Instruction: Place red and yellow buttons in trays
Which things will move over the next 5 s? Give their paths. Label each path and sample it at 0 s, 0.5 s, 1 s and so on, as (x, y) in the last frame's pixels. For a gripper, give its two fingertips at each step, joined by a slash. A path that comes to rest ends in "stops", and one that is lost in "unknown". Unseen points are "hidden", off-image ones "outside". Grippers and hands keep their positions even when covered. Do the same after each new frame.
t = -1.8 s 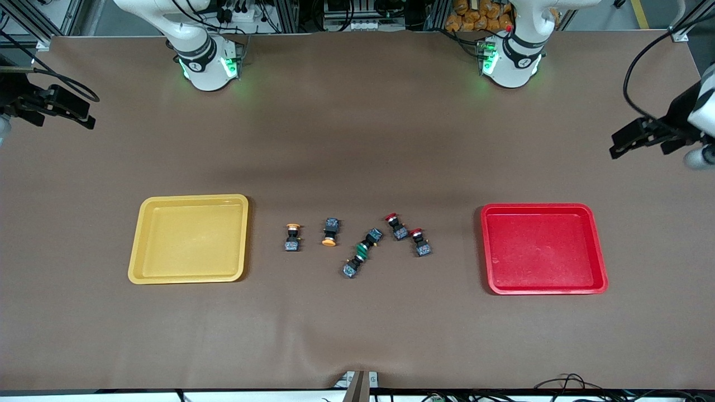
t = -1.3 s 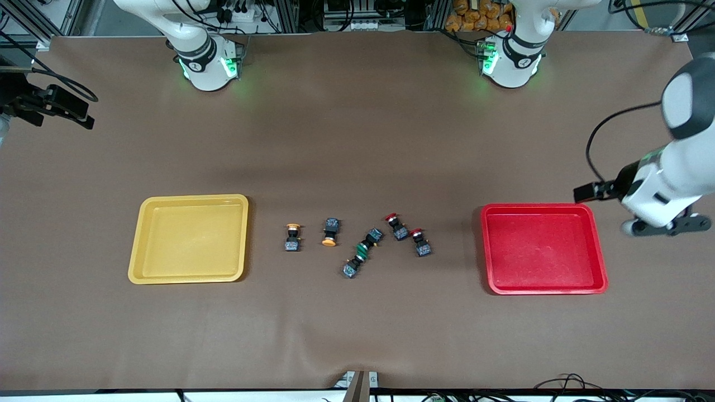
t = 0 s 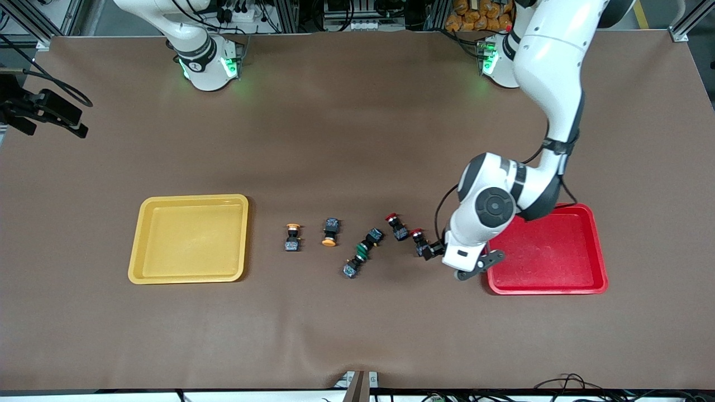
red push button: (420, 242) (420, 242) (422, 244) (428, 247) (470, 249) (511, 252) (547, 254) stops
yellow push button: (293, 237) (293, 237) (293, 237) (293, 237) (293, 237) (293, 237) (293, 237) (293, 237) (293, 237) (293, 237) (263, 237)
robot's left gripper: (431, 255)/(459, 241) (411, 254)/(437, 241) (413, 252)/(433, 242) (426, 257)/(437, 251) (471, 262)/(483, 256) (521, 260)/(534, 256) (546, 259)/(558, 256) (542, 260)/(563, 257) (515, 266)/(543, 259) (452, 255)/(477, 243) (415, 244)/(439, 230)
robot's right gripper: (38, 132)/(85, 134) (58, 130)/(105, 130) (90, 151)/(134, 150) (133, 191)/(173, 188) (187, 215)/(225, 210) (246, 230)/(280, 229) (264, 243)/(295, 242) (277, 246)/(307, 244) (277, 244)/(306, 244) (285, 244)/(299, 244) (267, 245)/(280, 245)

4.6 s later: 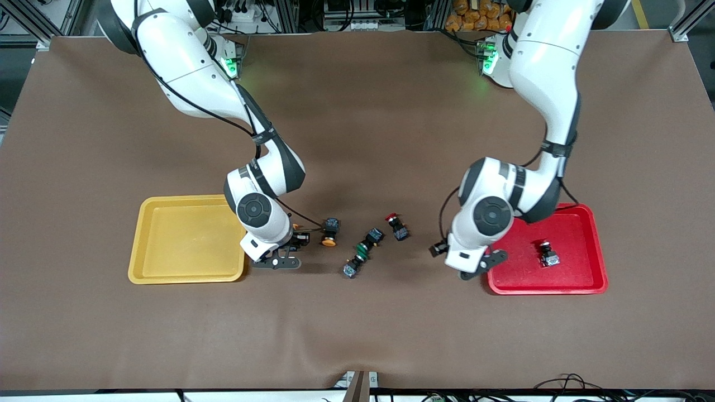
red push button: (397, 227) (397, 227) (397, 227) hidden (404, 242) (445, 247) (487, 252) (495, 253) (502, 253) (509, 254) (509, 254)
yellow push button: (293, 237) (251, 237) (216, 239) stops
yellow push button: (331, 231) (331, 231) (331, 231) (331, 231) (331, 231) (331, 231) (331, 231) (331, 231) (331, 231) (331, 231) (308, 234)
robot's left gripper: (439, 251)/(464, 238) (408, 244)/(432, 230) (392, 241)/(414, 229) (392, 236)/(402, 230) (405, 250)/(417, 243) (440, 256)/(452, 249) (481, 258)/(494, 253) (500, 256)/(514, 254) (502, 257)/(516, 256) (500, 260)/(525, 259) (507, 264)/(541, 262)
robot's right gripper: (286, 245)/(298, 245) (250, 245)/(263, 244) (212, 246)/(225, 245) (213, 245)/(226, 244) (205, 245)/(230, 243) (217, 241)/(247, 241) (280, 226)/(310, 230) (315, 222)/(344, 223) (314, 228)/(342, 229) (321, 230)/(340, 231) (308, 239)/(321, 240)

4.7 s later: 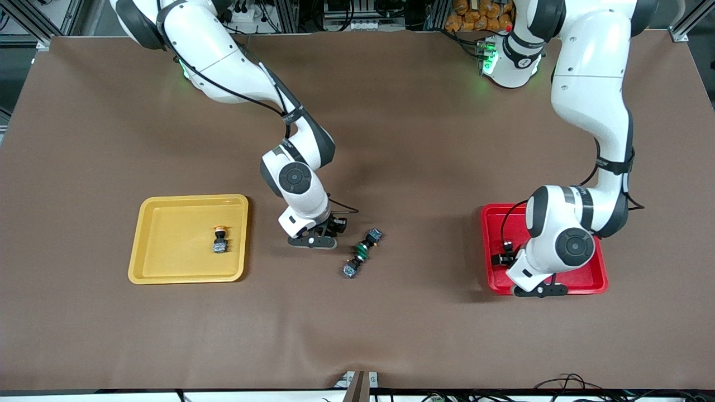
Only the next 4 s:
yellow push button: (331, 231) (290, 235) (210, 234) (196, 237) (182, 239) stops
robot's left gripper: (500, 263)/(531, 261) (515, 258)/(550, 256) (548, 228)/(587, 224) (573, 185)/(615, 179) (592, 146)/(636, 139) (603, 123)/(647, 116) (618, 128)/(664, 122) stops
robot's right gripper: (322, 233)/(335, 234) (287, 236)/(301, 237) (215, 233)/(229, 231) (178, 238)/(192, 235) (172, 239)/(185, 237) (172, 239)/(190, 237) (147, 230)/(178, 226) (99, 187)/(137, 182) (58, 155)/(102, 149)

